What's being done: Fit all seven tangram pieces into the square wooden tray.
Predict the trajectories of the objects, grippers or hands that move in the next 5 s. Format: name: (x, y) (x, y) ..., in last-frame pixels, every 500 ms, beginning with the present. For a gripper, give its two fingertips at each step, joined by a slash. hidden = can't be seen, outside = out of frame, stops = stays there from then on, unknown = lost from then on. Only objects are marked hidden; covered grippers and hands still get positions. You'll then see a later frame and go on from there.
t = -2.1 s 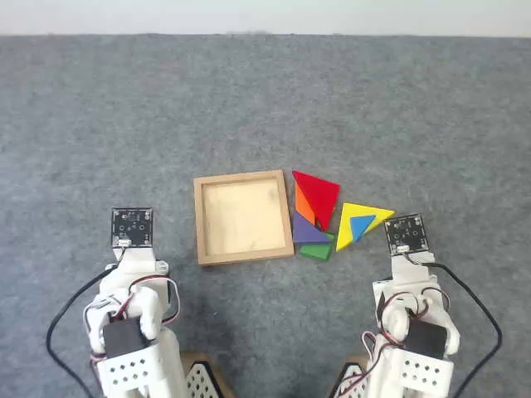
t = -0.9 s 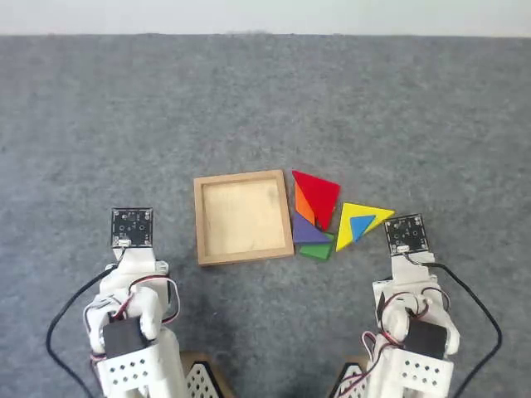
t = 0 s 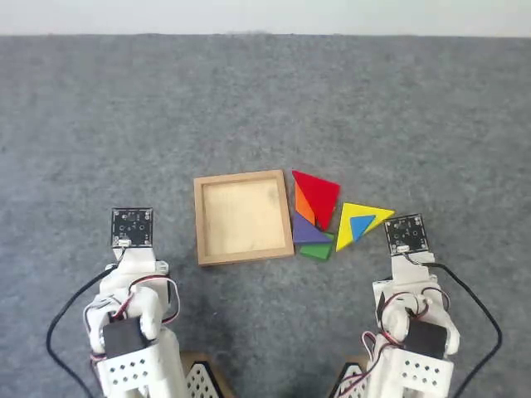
right gripper: (397, 279)/(403, 278) (387, 279)/(394, 277) (402, 261)/(409, 259) (362, 216)/(372, 211) (323, 194)/(340, 185) (312, 198)/(337, 186) (301, 203)/(334, 188) (301, 203)/(333, 188) (304, 201)/(332, 188) (310, 198)/(339, 186) (317, 194)/(346, 184)

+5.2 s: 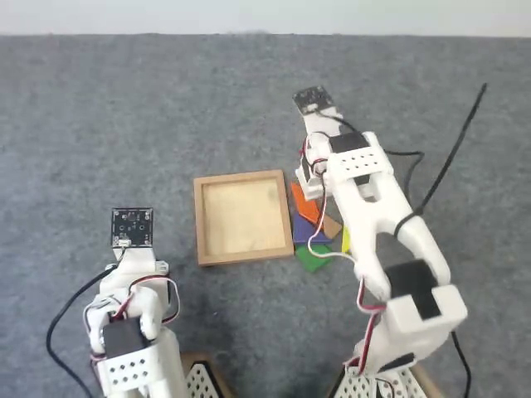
large red triangle: hidden (252, 192) (248, 199) (248, 199) hidden hidden hidden hidden hidden hidden (219, 239)
right gripper: (319, 192)/(348, 183) (264, 205)/(280, 183) (245, 213)/(262, 190) (243, 212)/(262, 190) (234, 219)/(252, 197) (222, 228)/(239, 205) (216, 234)/(231, 209) (218, 233)/(232, 208) (220, 233)/(233, 208) (223, 239)/(237, 214) (227, 245)/(241, 220)

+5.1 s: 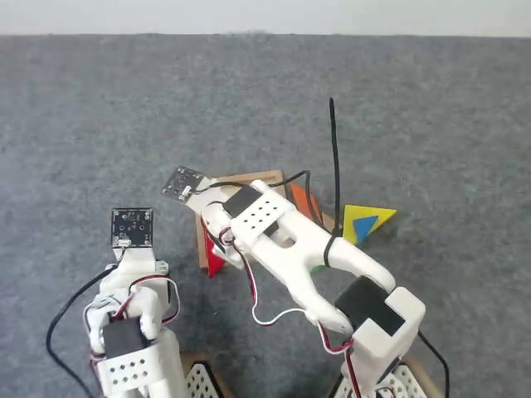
large red triangle: (219, 239) (219, 224) (214, 217) stops
small blue triangle: (363, 226) (363, 226) (363, 226) hidden hidden (363, 226) (363, 228) (360, 227) (371, 222) (293, 228) (275, 221)
large yellow triangle: (362, 222) (362, 222) (362, 222) (362, 222) (362, 222) (362, 222) (360, 224) (350, 225) stops
small brown triangle: (330, 225) hidden hidden hidden (330, 225) (330, 225) (330, 225) (318, 221) (315, 221) hidden hidden
right gripper: (227, 246)/(241, 221) (224, 236)/(243, 211) (217, 233)/(238, 206) (267, 218)/(294, 198) (317, 203)/(349, 190) (344, 215)/(378, 211) (346, 223)/(376, 220) (349, 222)/(370, 220) (363, 216)/(381, 217) (286, 221)/(304, 221) (269, 213)/(286, 217)

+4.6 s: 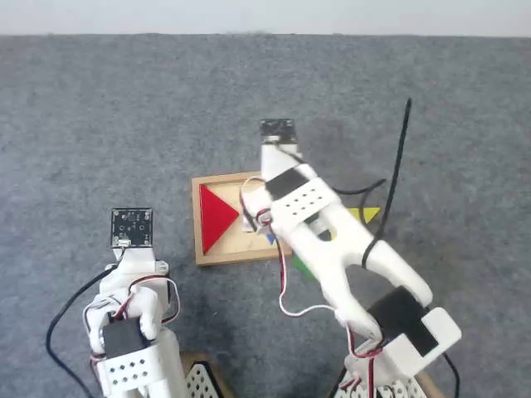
small blue triangle: (273, 230) (276, 219) (272, 212) hidden (285, 212) (323, 204) (361, 196) (384, 194) hidden hidden hidden
right gripper: (265, 222)/(284, 222) (270, 211)/(287, 216) (266, 205)/(284, 210) (276, 203)/(293, 211) (281, 203)/(297, 212) (317, 196)/(334, 202) (353, 189)/(371, 192) (372, 189)/(393, 191) (356, 195)/(386, 199) (351, 209)/(385, 213) (359, 219)/(392, 224)

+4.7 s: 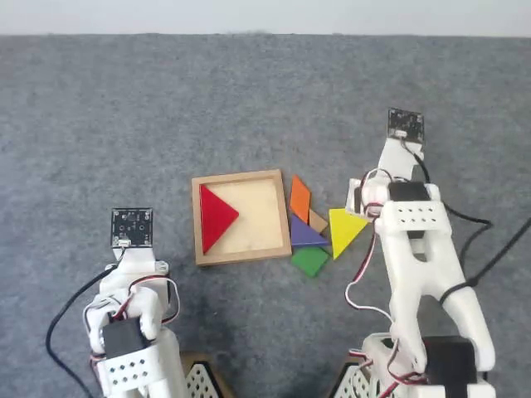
right gripper: (357, 216)/(390, 220) (360, 222)/(393, 226) (356, 224)/(390, 228) (352, 224)/(386, 227) (352, 228)/(386, 232) (337, 220)/(373, 230) (327, 213)/(364, 229) (330, 214)/(364, 233) (331, 216)/(364, 233) (328, 217)/(357, 230) (329, 217)/(354, 227)

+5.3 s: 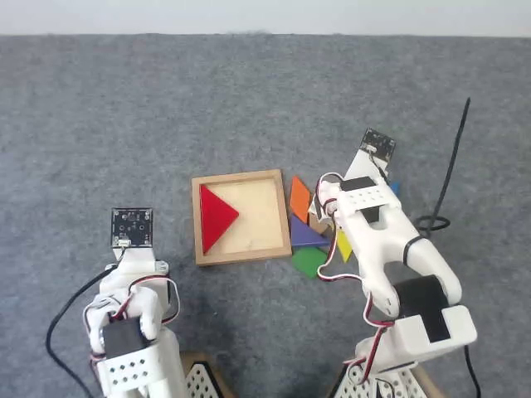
large yellow triangle: (349, 228) (348, 224) (347, 197) hidden hidden hidden hidden (239, 191) stops
right gripper: (331, 218)/(355, 227) (330, 224)/(355, 223) (303, 199)/(321, 184) (257, 196)/(263, 173) (249, 194)/(247, 170) (246, 198)/(243, 171) (243, 201)/(239, 172) (273, 179)/(285, 152) (283, 181)/(311, 165) (290, 199)/(322, 192) (322, 194)/(340, 192)

